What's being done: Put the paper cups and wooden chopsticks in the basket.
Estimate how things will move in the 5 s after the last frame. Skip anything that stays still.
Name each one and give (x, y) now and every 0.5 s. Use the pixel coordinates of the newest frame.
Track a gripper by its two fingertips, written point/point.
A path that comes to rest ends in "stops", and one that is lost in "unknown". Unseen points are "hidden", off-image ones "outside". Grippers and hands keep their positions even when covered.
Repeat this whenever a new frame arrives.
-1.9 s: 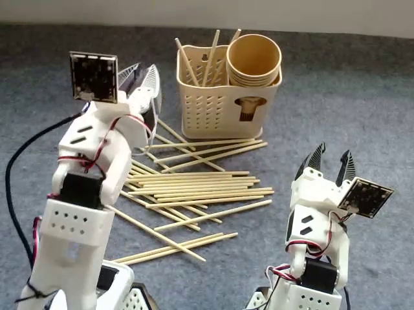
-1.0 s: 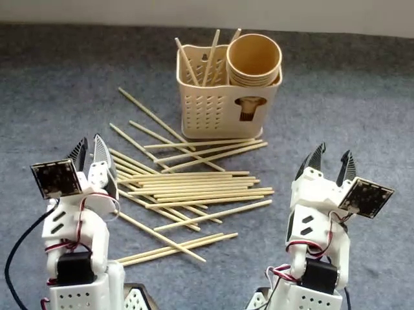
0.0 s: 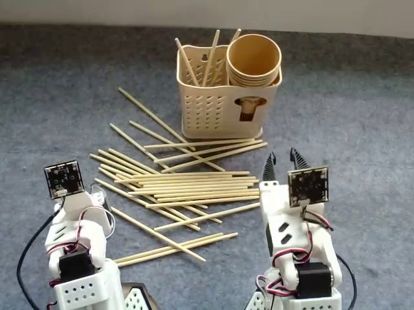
wooden chopstick: (213, 215) (213, 215) (213, 215) (213, 215) (213, 215) (213, 215) (213, 215) (218, 220) (224, 228) (218, 219) (208, 205)
right gripper: (272, 152)/(292, 148) (255, 162)/(274, 154) (220, 176)/(237, 165) (198, 209)/(212, 196) (192, 219)/(206, 206) (190, 222)/(202, 208) (191, 222)/(202, 209) (193, 219)/(201, 209) (196, 216)/(200, 210) (198, 209)/(201, 205) (200, 201)/(203, 198)

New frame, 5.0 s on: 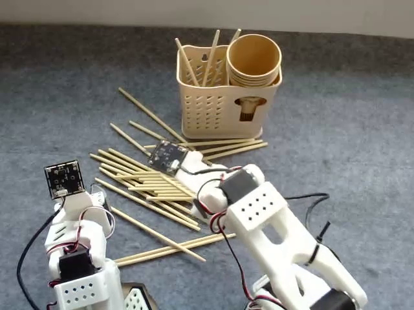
wooden chopstick: (208, 205) (198, 164) (196, 115) (205, 57) (208, 37) (217, 27) hidden (223, 96) stops
left gripper: (80, 189)/(92, 185) (80, 189)/(92, 185) (80, 189)/(92, 185) (80, 189)/(92, 185) (80, 189)/(92, 185) (80, 189)/(92, 185) (80, 189)/(92, 185) (78, 189)/(90, 186) (73, 191)/(84, 187) (70, 191)/(82, 188) (69, 192)/(81, 188)
right gripper: (200, 201)/(203, 198) (193, 162)/(197, 159) (191, 111)/(197, 108) (197, 42)/(205, 40) (200, 25)/(208, 24) (213, 24)/(224, 22) (214, 49)/(231, 44) (200, 88)/(216, 81) (173, 144)/(187, 134) (155, 186)/(167, 175) (145, 218)/(154, 209)

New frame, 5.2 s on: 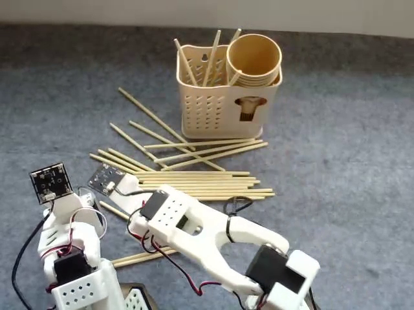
wooden chopstick: (153, 232) (158, 228) (163, 225) (167, 216) (173, 184) (190, 134) (211, 88) (224, 54) (222, 36) (219, 58) (216, 89)
right gripper: (141, 231)/(149, 223) (148, 227)/(154, 220) (155, 223)/(160, 218) (160, 215)/(165, 211) (167, 183)/(173, 179) (182, 128)/(191, 125) (206, 77)/(217, 75) (220, 37)/(231, 36) (219, 13)/(229, 13) (223, 24)/(233, 23) (229, 45)/(239, 42)

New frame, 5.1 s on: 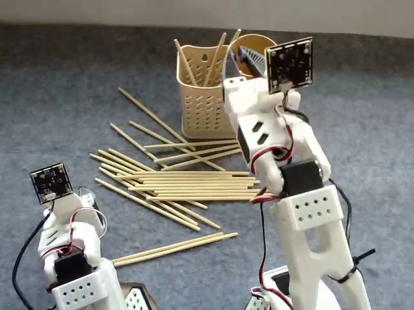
wooden chopstick: (188, 188) (188, 188) (188, 188) (188, 188) (188, 188) (188, 188) (180, 194) (173, 198) (168, 197) (168, 177) (166, 134)
wooden chopstick: (206, 198) (206, 198) (206, 198) (206, 198) (206, 198) (206, 198) (204, 209) (207, 216) (210, 215) (206, 205) (197, 179)
right gripper: (230, 49)/(240, 46) (204, 122)/(214, 116) (178, 195)/(188, 186) (169, 201)/(179, 192) (175, 210)/(184, 200) (171, 194)/(181, 183) (175, 202)/(181, 194) (177, 206)/(181, 200) (179, 204)/(183, 199) (182, 192)/(186, 187) (183, 169)/(190, 166)

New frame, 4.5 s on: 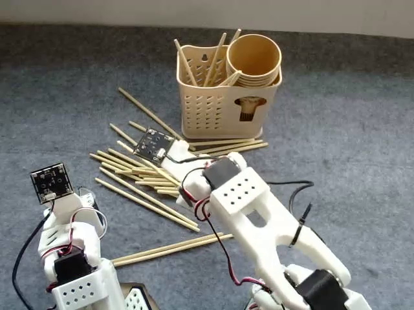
wooden chopstick: (168, 177) (166, 134) (190, 69) (219, 19) (227, 5) (226, 1) (220, 13) (220, 65) (223, 82) stops
wooden chopstick: (206, 205) (197, 179) (206, 125) (219, 67) (224, 43) (225, 29) (221, 46) (217, 73) (213, 79) stops
right gripper: (182, 192)/(186, 187) (183, 169)/(190, 166) (197, 114)/(206, 111) (212, 50)/(224, 49) (218, 23)/(230, 22) (219, 5)/(230, 5) (215, 23)/(224, 23) (215, 42)/(227, 38) (224, 73)/(231, 72) (231, 118)/(236, 119) (233, 127)/(238, 128)

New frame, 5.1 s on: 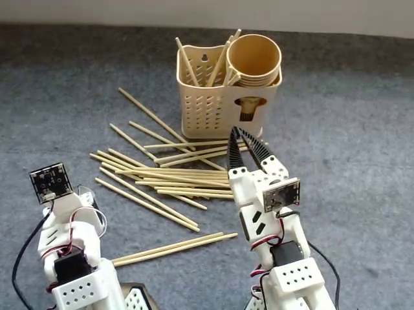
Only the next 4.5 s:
wooden chopstick: (165, 249) (165, 249) (165, 249) (165, 249) (164, 250) (164, 251) (163, 252) (162, 253) (162, 253) (162, 230)
wooden chopstick: (177, 250) (177, 250) (177, 250) (177, 250) (177, 251) (177, 251) (177, 252) (177, 253) (177, 253) (170, 235)
wooden chopstick: (148, 205) (148, 205) (148, 205) (148, 205) (148, 205) (148, 205) (148, 205) (148, 205) (148, 205) (136, 193)
left gripper: (69, 191)/(80, 187) (85, 200)/(96, 203) (105, 211)/(115, 219) (140, 223)/(147, 234) (158, 236)/(163, 248) (158, 232)/(163, 243) (157, 243)/(161, 255) (160, 242)/(164, 251) (165, 242)/(169, 254) (159, 230)/(164, 240)
right gripper: (234, 127)/(238, 127) (254, 123)/(259, 124) (272, 120)/(276, 121) (279, 120)/(283, 121) stops

